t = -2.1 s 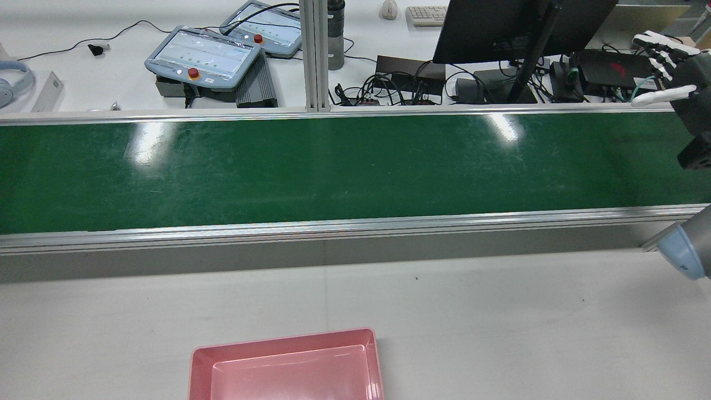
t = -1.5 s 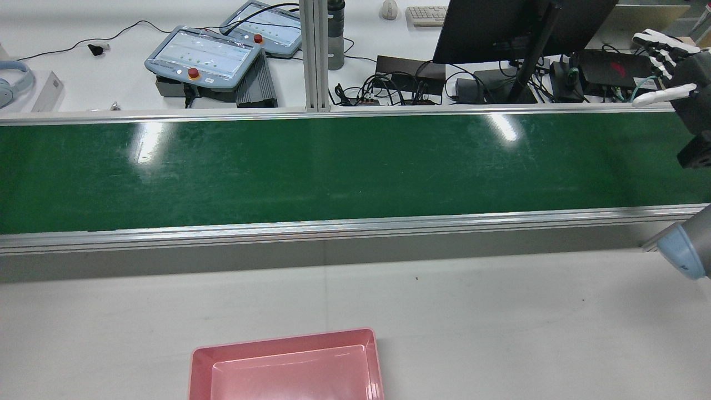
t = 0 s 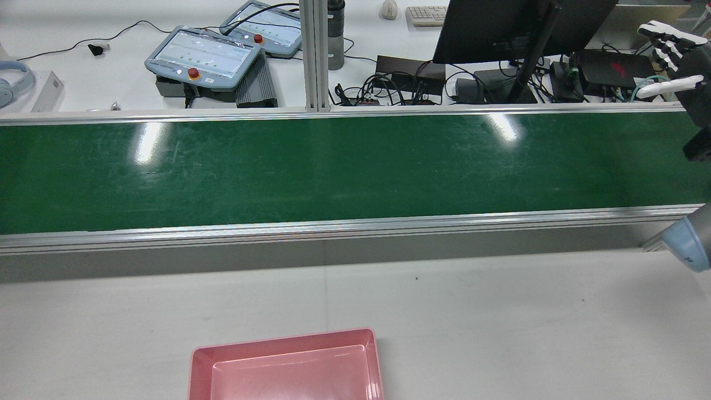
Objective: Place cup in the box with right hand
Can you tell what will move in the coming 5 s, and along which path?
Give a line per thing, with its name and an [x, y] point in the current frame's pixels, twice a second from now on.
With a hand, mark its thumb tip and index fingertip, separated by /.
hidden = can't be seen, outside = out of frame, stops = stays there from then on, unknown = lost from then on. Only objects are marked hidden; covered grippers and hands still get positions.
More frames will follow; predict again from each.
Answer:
right robot hand: [639, 93]/[640, 28] [638, 89]/[640, 23] [639, 89]/[641, 22] [641, 93]/[642, 28] [639, 96]/[640, 31] [636, 94]/[636, 28] [633, 93]/[633, 27] [630, 94]/[629, 27] [627, 95]/[625, 27] [622, 92]/[620, 24] [614, 88]/[612, 19]

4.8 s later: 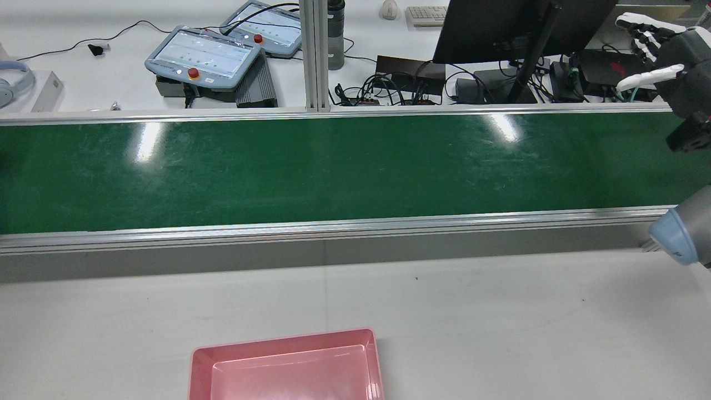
light blue plastic cup: hidden [1, 166] [3, 162] [8, 158] [14, 153] [23, 152] [33, 151] [46, 150] [59, 150] [71, 150] [85, 149]
right robot hand: [618, 87]/[617, 19] [608, 89]/[603, 20] [601, 87]/[596, 20] [591, 94]/[584, 30] [586, 101]/[579, 39] [596, 97]/[575, 41] [583, 94]/[565, 46] [583, 92]/[566, 44] [585, 95]/[566, 47] stops

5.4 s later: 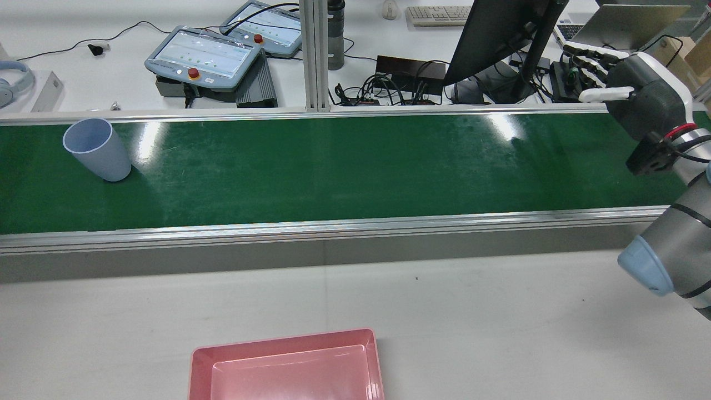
light blue plastic cup: [98, 149] [111, 148] [124, 148] [137, 148] [149, 147] [162, 147] [176, 146] [189, 146] [201, 146] [215, 146] [228, 145]
white computer mouse: [389, 9] [389, 9] [389, 9] [389, 9] [389, 9] [391, 10] [373, 11] [357, 13] stops
right robot hand: [580, 97]/[563, 48] [582, 97]/[564, 47] [584, 102]/[566, 49] [585, 107]/[568, 52] [585, 111]/[569, 54] [580, 112]/[566, 55] stops
human hand on the left: outside outside outside outside outside [401, 9]/[392, 14] [381, 10]/[374, 15] [363, 10]/[358, 16] stops

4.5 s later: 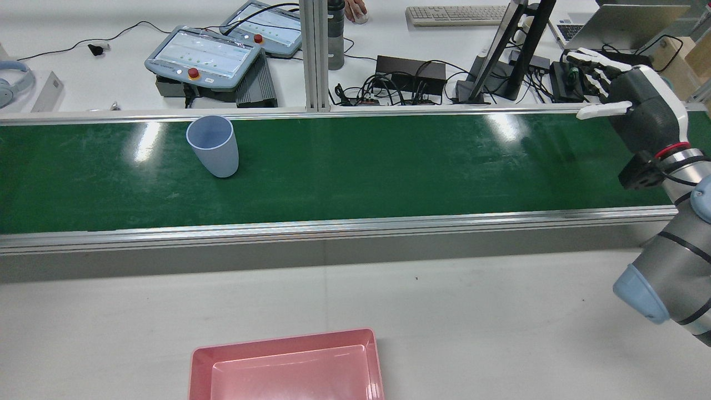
light blue plastic cup: [213, 146] [227, 145] [240, 145] [253, 144] [265, 144] [277, 143] [289, 143] [302, 143] [316, 142] [328, 142] [340, 141]
right robot hand: [578, 114]/[567, 56] [578, 115]/[566, 56] [578, 115]/[566, 56] [577, 115]/[565, 56] [575, 114]/[564, 56] [574, 113]/[563, 57] [573, 115]/[563, 57] [571, 118]/[560, 59] [565, 125]/[553, 67] [561, 126]/[549, 68] [557, 126]/[546, 68]

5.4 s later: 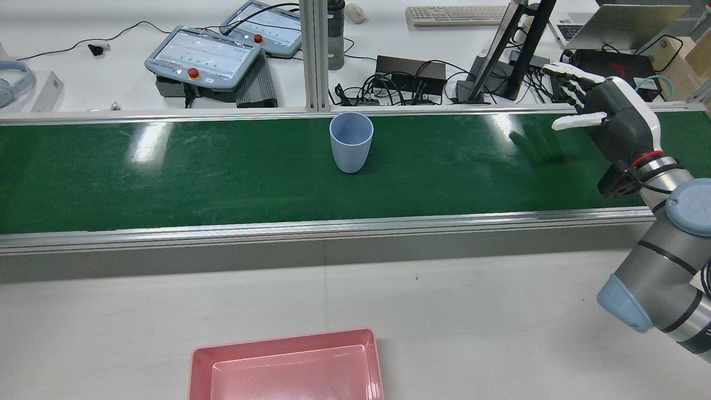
light blue plastic cup: [351, 141] [364, 141] [377, 141] [389, 140] [400, 140] [413, 140] [425, 139] [437, 139] [448, 139] [460, 138] [471, 138]
right robot hand: [553, 126]/[543, 68] [553, 127]/[540, 70] [552, 129]/[538, 72] [551, 132]/[537, 74] [550, 132]/[536, 74] [546, 130]/[533, 73] [543, 130]/[530, 72] [537, 132]/[526, 73] [531, 133]/[523, 74] [523, 139]/[515, 78] [513, 148]/[504, 85]

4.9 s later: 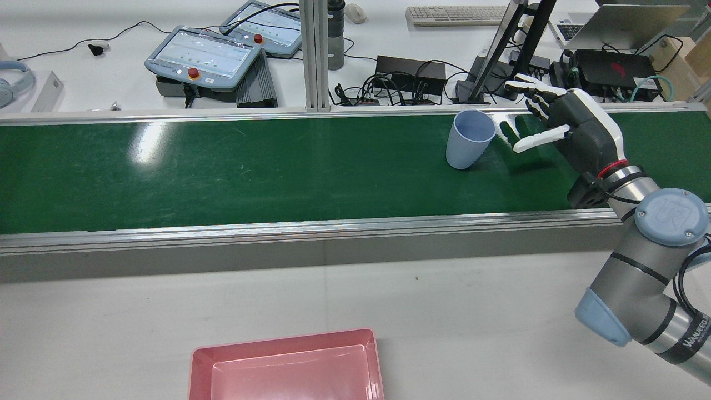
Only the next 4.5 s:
light blue plastic cup: [470, 138] [482, 138] [493, 138] [502, 134] [506, 128] [486, 119] [460, 109] [404, 178] [453, 199] [497, 156]
right robot hand: [514, 148]/[505, 84] [505, 153]/[495, 91] [496, 158]/[484, 97] [492, 161]/[484, 101] [488, 156]/[485, 101] [464, 148]/[461, 95] [433, 139]/[429, 88] [379, 210]/[364, 156] [432, 230]/[410, 182] [479, 193]/[446, 152]

